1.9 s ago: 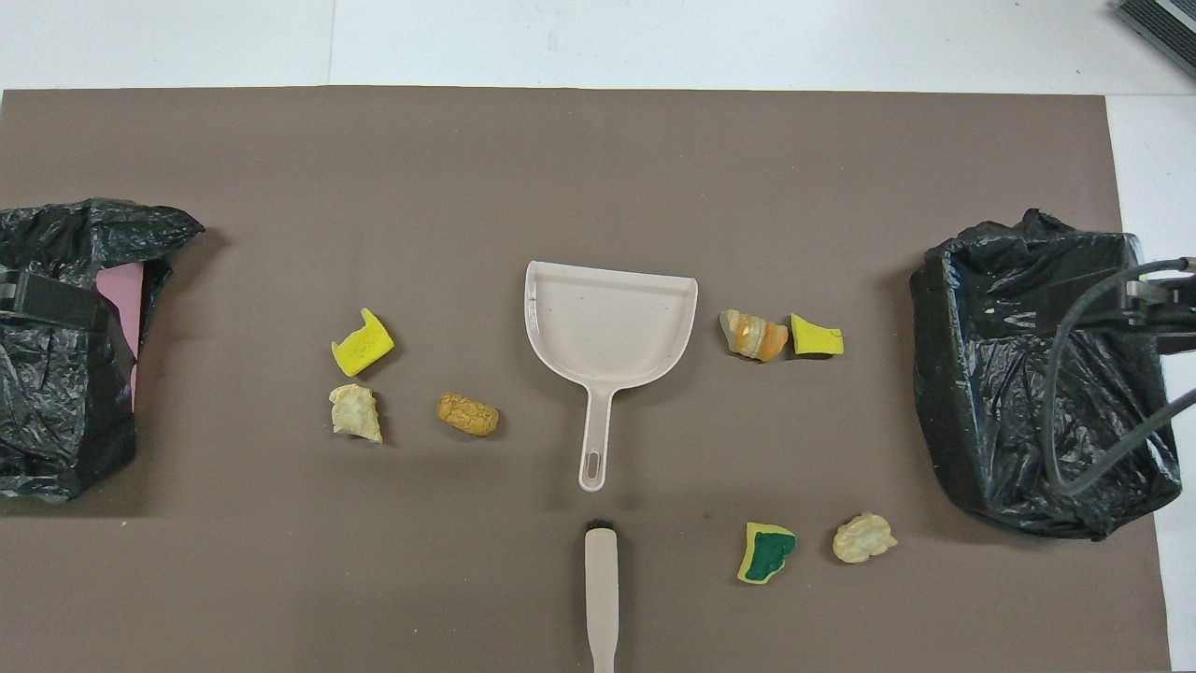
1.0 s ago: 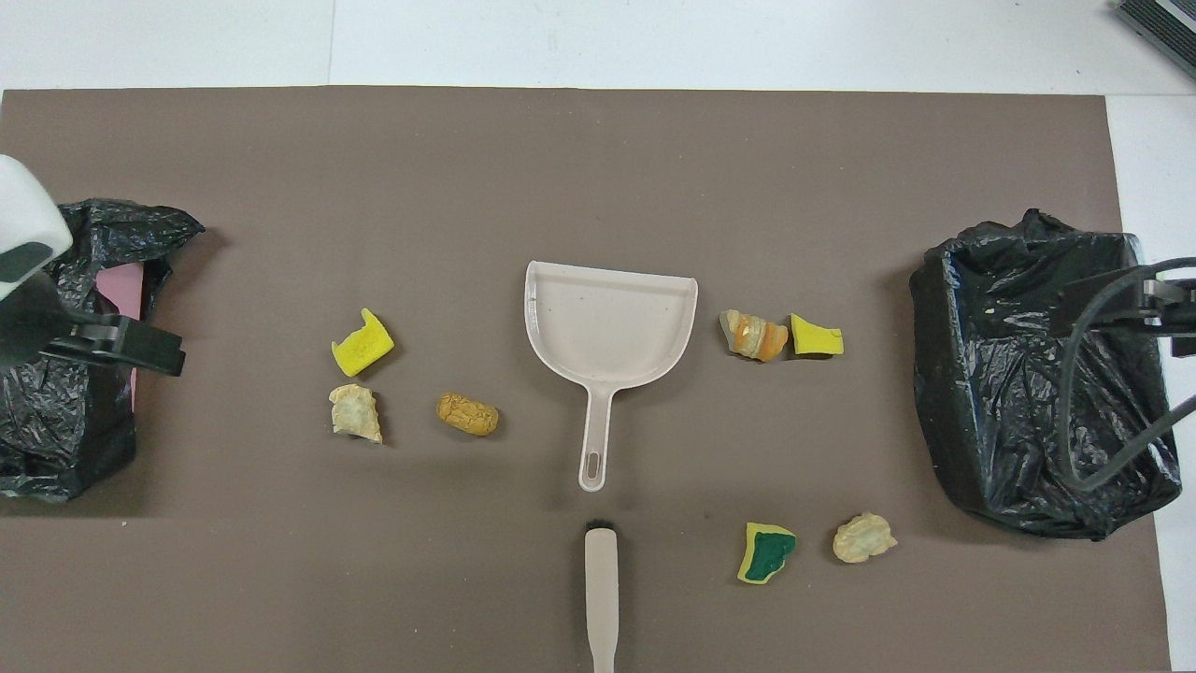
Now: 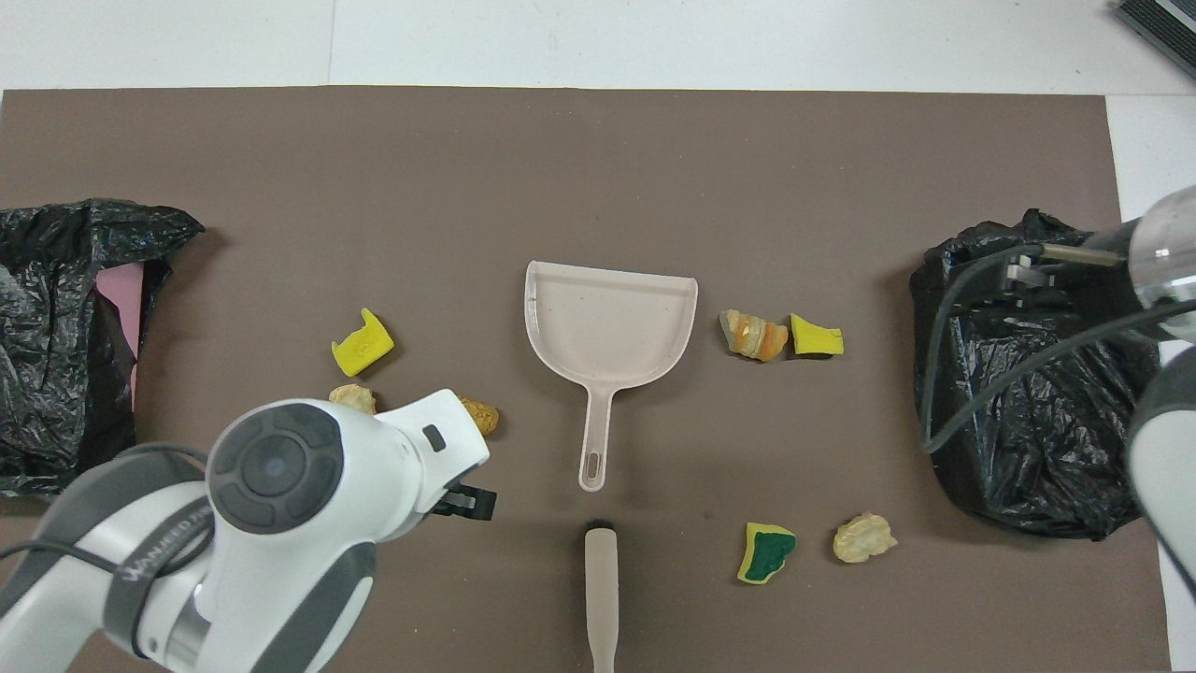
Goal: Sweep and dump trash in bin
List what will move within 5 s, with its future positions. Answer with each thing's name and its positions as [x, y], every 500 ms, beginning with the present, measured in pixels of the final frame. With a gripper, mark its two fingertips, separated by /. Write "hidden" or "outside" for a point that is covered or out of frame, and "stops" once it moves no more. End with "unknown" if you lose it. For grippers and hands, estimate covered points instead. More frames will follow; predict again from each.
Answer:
beige dustpan: [607, 344] [607, 344] [607, 344] [607, 344] [607, 344] [607, 344] [606, 336] [605, 320] [633, 307] [627, 334] [621, 378]
beige hand brush: [602, 626] [602, 626] [602, 626] [602, 626] [602, 626] [592, 624] [539, 599] [467, 563] [405, 523] [323, 470] [326, 442]
robot's left gripper: [494, 516]/[417, 498] [582, 618]/[510, 600] outside/[559, 671] outside/[566, 669] outside/[593, 671] outside [528, 634]/[508, 634] [470, 605]/[450, 605] [413, 551]/[392, 553] [327, 480]/[306, 484] [344, 466]/[325, 469]
robot's right gripper: [1016, 323]/[914, 305] [851, 335]/[758, 322] [723, 367]/[642, 356] [669, 393]/[594, 389] [627, 422]/[558, 422] [618, 424]/[569, 424] [608, 421]/[585, 421] [661, 385]/[638, 392] [720, 356]/[703, 372] [718, 369]/[708, 390] [708, 401]/[702, 424]

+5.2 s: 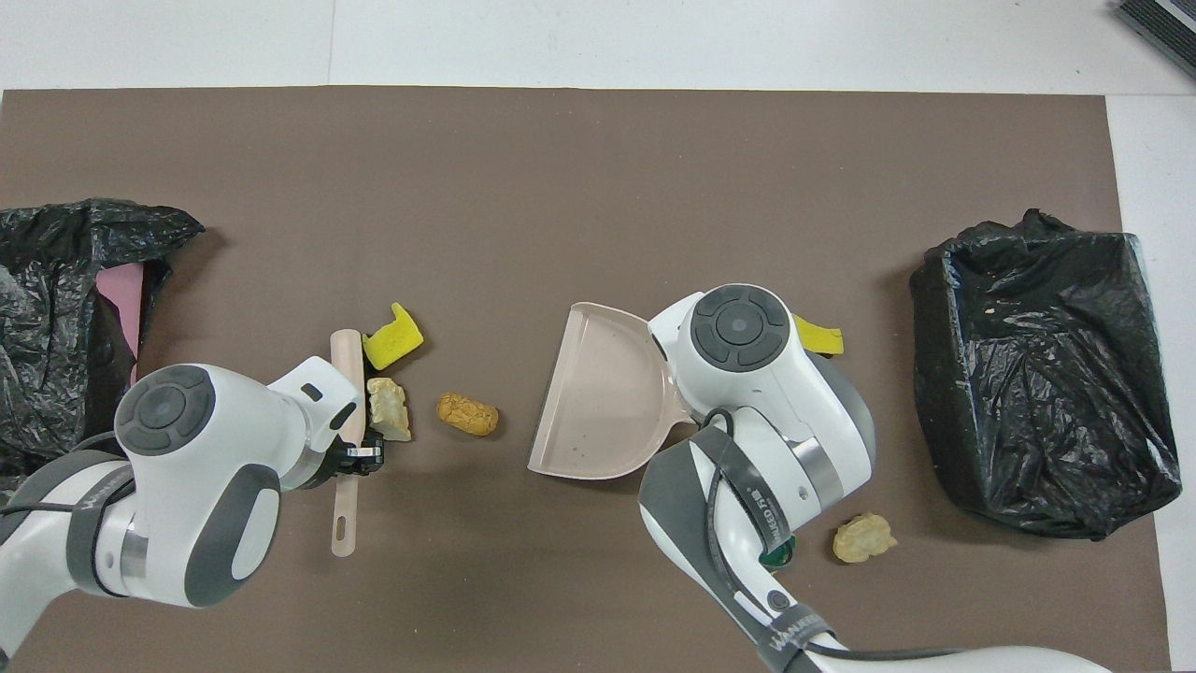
beige dustpan: [622, 396] [626, 396] [626, 397] [624, 398] [628, 396] [674, 385] [824, 370] [953, 386] [1064, 393] [1152, 396] [1181, 393]
beige hand brush: [346, 437] [405, 437] [476, 451] [555, 453] [544, 426] [490, 447] [525, 526] [551, 557] [554, 566] stops
yellow sponge piece with green underside: [392, 338] [447, 332] [499, 335] [534, 348] hidden [610, 347] [751, 337] [874, 354] [982, 363] [1044, 393] [1029, 423]
pale angular food scrap: [387, 408] [441, 405] [516, 399] [616, 360] [612, 356] [653, 341] [794, 322] [918, 333] [1029, 338] [1078, 351] [1046, 365]
golden brown nugget: [467, 413] [485, 415] [549, 413] [640, 390] [643, 385] [688, 371] [836, 353] [963, 369] [1075, 376] [1119, 392] [1076, 416]
robot's left gripper: [359, 462]/[340, 464] [433, 462]/[415, 463] [539, 485]/[520, 486] [604, 470]/[585, 471] [526, 433]/[508, 435] [506, 466]/[486, 469] [545, 557]/[525, 562] [570, 595]/[549, 599] [589, 532]/[519, 550] [515, 427]/[443, 440] [385, 350]/[307, 356]
robot's right gripper: [713, 406]/[708, 430] [714, 404]/[711, 427] [715, 404]/[712, 427] [715, 404]/[712, 428] [716, 404]/[713, 428] [760, 376]/[759, 400] [946, 358]/[947, 386] [1135, 392]/[1136, 422] outside outside outside

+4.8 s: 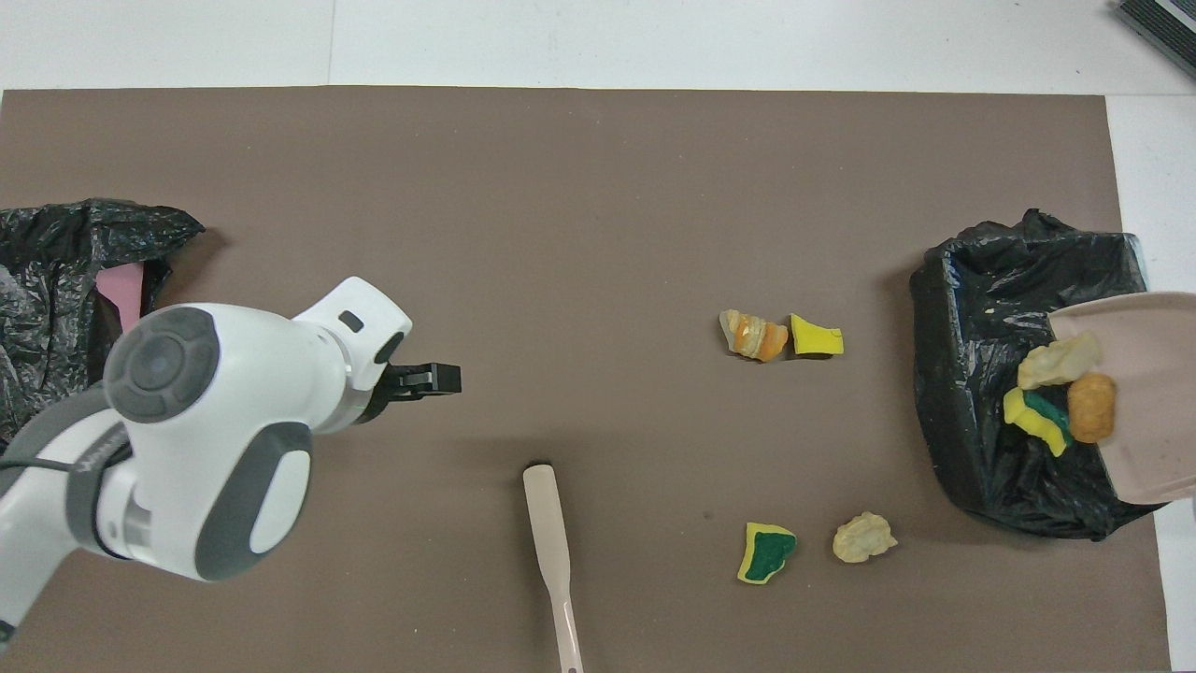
beige dustpan: [1174, 396] [1188, 389] hidden hidden [906, 250] [707, 247] [603, 270] [532, 315] [526, 323] [536, 314] [536, 314]
pale angular food scrap: [1058, 361] [1034, 370] [1039, 370] hidden hidden [1039, 370] stops
golden brown nugget: [1091, 408] [1060, 426] [1083, 419] hidden hidden [1091, 413] stops
robot's left gripper: [451, 383]/[377, 392] [315, 329]/[234, 333] [186, 335]/[87, 328] [151, 338]/[46, 329] stops
robot's right gripper: outside outside outside outside [1010, 315]/[985, 339] [764, 346]/[736, 354] [613, 360]/[587, 363] [541, 394]/[517, 395] [548, 398]/[522, 398] [578, 386]/[521, 386] [572, 495]/[494, 503]

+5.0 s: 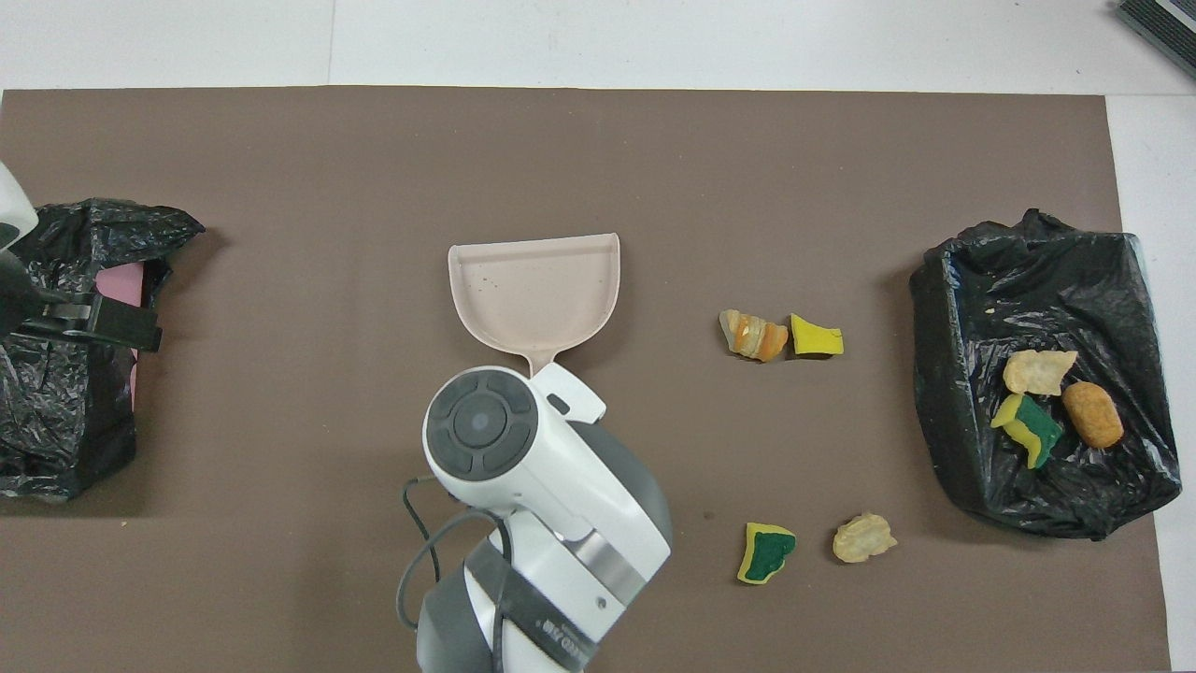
beige dustpan: [536, 314] [536, 314] [536, 314] [536, 314] [536, 314] [536, 314] [538, 314] [541, 313] [527, 309] [496, 340] [468, 349]
beige hand brush: [555, 570] [555, 570] [555, 570] [559, 570] [562, 570] [636, 577] [727, 585] [847, 601] [894, 625] [883, 598] [836, 556]
pale rounded food scrap: [863, 538] [863, 538] [863, 538] [863, 538] [863, 538] [863, 538] [863, 538] [863, 538] [863, 538] [858, 536] [821, 518]
robot's left gripper: [147, 336]/[42, 327] [148, 336]/[42, 327] [205, 338]/[100, 324] [360, 310]/[268, 296] [512, 307]/[433, 300] [565, 351]/[494, 346] [581, 388]/[518, 385] [564, 390]/[539, 391] [497, 391]/[472, 383] [416, 412]/[400, 391] [356, 381]/[350, 356]
robot's right gripper: [571, 489]/[493, 496] [596, 632]/[522, 647] [605, 669]/outside [587, 668]/outside [585, 667]/[565, 671] outside outside outside outside outside [824, 657]/[803, 648]

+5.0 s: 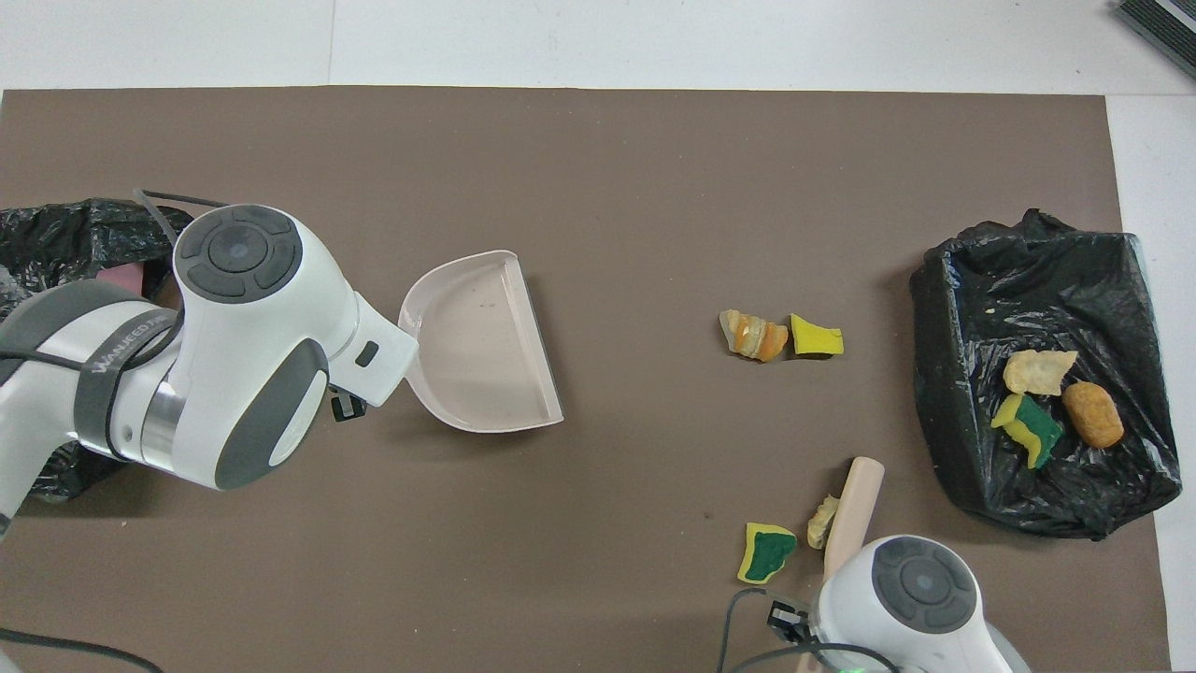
beige dustpan: [467, 348] [489, 379] [519, 406] [540, 427] [540, 431] [539, 433] [534, 428] [528, 418] [535, 403] [550, 423] [560, 440]
beige hand brush: [839, 559] [772, 490] [742, 504] [722, 525] [733, 569] [742, 601] [734, 573] [712, 524] [689, 486] [745, 489] [764, 499]
green-topped yellow sponge piece: [764, 551] [753, 537] hidden hidden hidden [753, 537] [742, 510] [713, 461] [651, 449] [662, 455] [672, 461]
pale rounded food scrap: [824, 522] [752, 444] hidden hidden hidden [746, 430] [744, 424] [738, 414] [734, 400] [732, 406] [714, 401]
robot's left gripper: [356, 383]/[349, 358] [378, 383]/[380, 357] [438, 431]/[440, 405] [458, 445]/[458, 420] [460, 447]/[460, 422] [434, 431]/[436, 406] [427, 426]/[429, 401] [434, 423]/[433, 398] [439, 428]/[436, 403] [460, 455]/[458, 430] [471, 475]/[466, 450]
robot's right gripper: [828, 660]/[807, 650] [751, 579]/[731, 570] [682, 562]/[661, 550] [704, 656]/[684, 640] outside outside [682, 622]/[665, 606] [641, 608]/[620, 600] [704, 578]/[681, 577] [783, 580]/[761, 578] [813, 578]/[792, 579]

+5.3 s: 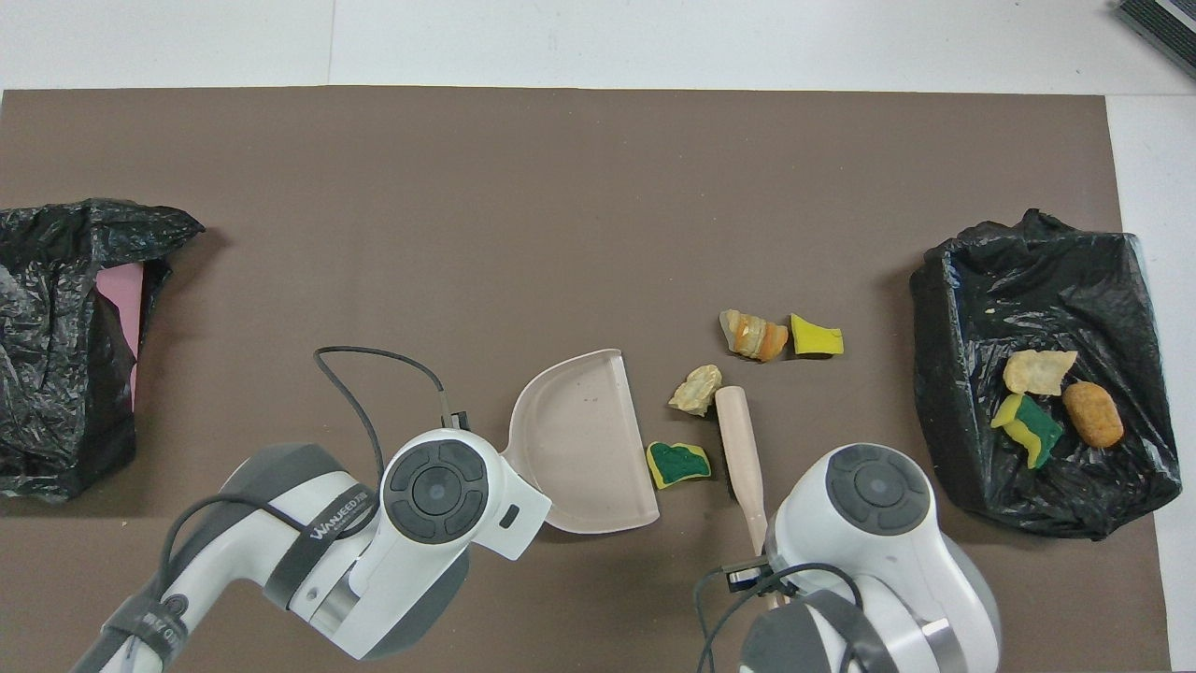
beige dustpan: [564, 447] [568, 445] [568, 435] [568, 423] [567, 425] [566, 430] [566, 428] [568, 424] stops
beige hand brush: [753, 509] [653, 529] [723, 454] [864, 386] [880, 378] [849, 390] [674, 456] [666, 471] [674, 451] [685, 419] [690, 408]
orange striped pastry: [753, 336] [753, 336] [753, 336] [753, 336] [753, 336] [743, 337] [643, 346] [639, 348] [635, 349] stops
small yellow sponge piece: [815, 336] [815, 336] [815, 336] [815, 336] [814, 336] [795, 343] [620, 407] [611, 426] [619, 418] [632, 405] [637, 400]
green-topped yellow sponge piece: [676, 464] [588, 467] [587, 456] [585, 443] [584, 445] [581, 449] [566, 457] [564, 465] [567, 459] [570, 451] [572, 449]
pale rounded food scrap: [695, 391] [660, 406] [663, 398] [663, 396] [663, 396] [658, 400] [603, 441] [600, 458] [606, 449] [615, 438] [619, 434]
robot's right gripper: [788, 582]/[768, 585] [690, 616]/[670, 623] [748, 551]/[726, 557] [894, 460]/[871, 461] [916, 454]/[895, 457] [806, 476]/[786, 481] [722, 542]/[703, 551] [744, 540]/[724, 550] [768, 460]/[749, 469] [754, 461]/[737, 472] [726, 551]/[709, 564]

